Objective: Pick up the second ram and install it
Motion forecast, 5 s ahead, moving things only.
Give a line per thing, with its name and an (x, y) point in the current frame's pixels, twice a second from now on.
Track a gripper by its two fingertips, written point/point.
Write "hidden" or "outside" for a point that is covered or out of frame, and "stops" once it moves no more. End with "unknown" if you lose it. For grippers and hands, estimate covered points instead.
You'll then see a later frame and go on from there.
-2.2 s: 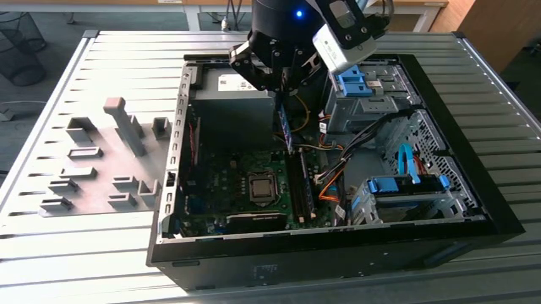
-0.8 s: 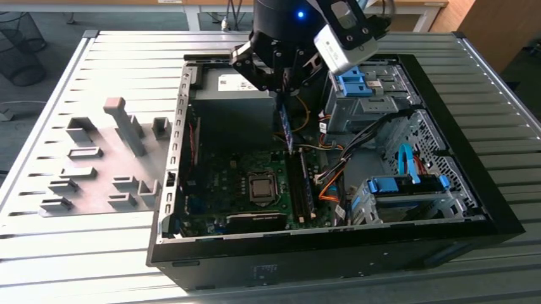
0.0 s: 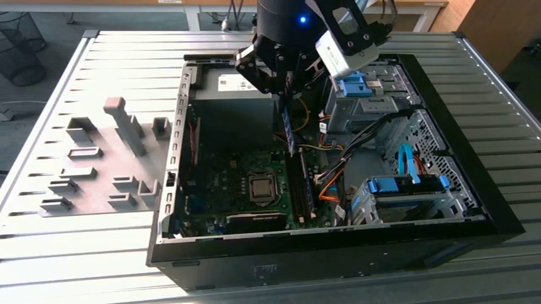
RAM stick: (287, 129) (288, 131) (288, 133) (288, 133) (288, 134) (288, 136) (288, 138) (287, 140) (287, 142) stops
gripper: (285, 113)/(282, 113) (285, 115)/(282, 115) (286, 118)/(283, 118) (286, 118)/(283, 118) (286, 119)/(283, 119) (286, 121)/(284, 121) (286, 123)/(283, 123) (286, 125)/(283, 125) (286, 127)/(283, 127) stops

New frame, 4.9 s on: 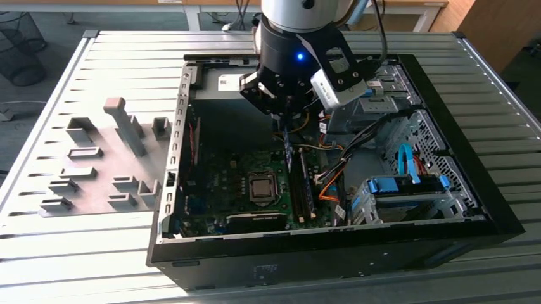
RAM stick: (287, 145) (287, 146) (287, 146) (287, 146) (287, 147) (287, 149) (289, 151) (290, 153) (292, 156) stops
gripper: (285, 130)/(283, 131) (285, 131)/(282, 131) (285, 131)/(282, 131) (285, 131)/(282, 131) (285, 132)/(283, 133) (285, 135)/(283, 135) (287, 137)/(284, 137) (289, 140)/(287, 140) (289, 143)/(287, 143) stops

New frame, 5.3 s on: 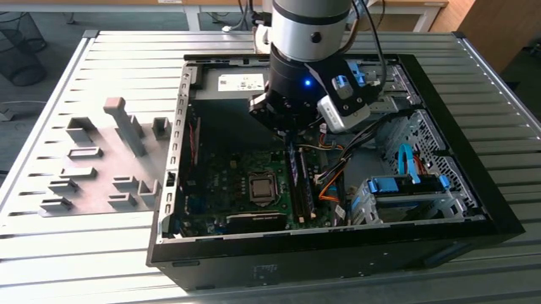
RAM stick: (292, 159) (292, 159) (293, 161) (294, 166) (295, 167) (295, 167) (295, 167) (295, 169) (296, 172) (297, 175) (297, 179)
gripper: (290, 145)/(288, 145) (290, 145)/(287, 145) (290, 147)/(287, 148) (292, 152)/(289, 152) (293, 153)/(290, 153) (293, 153)/(291, 154) (293, 154)/(291, 154) (293, 155)/(290, 155) (294, 159)/(291, 159) (295, 162)/(293, 162) (296, 165)/(294, 165)

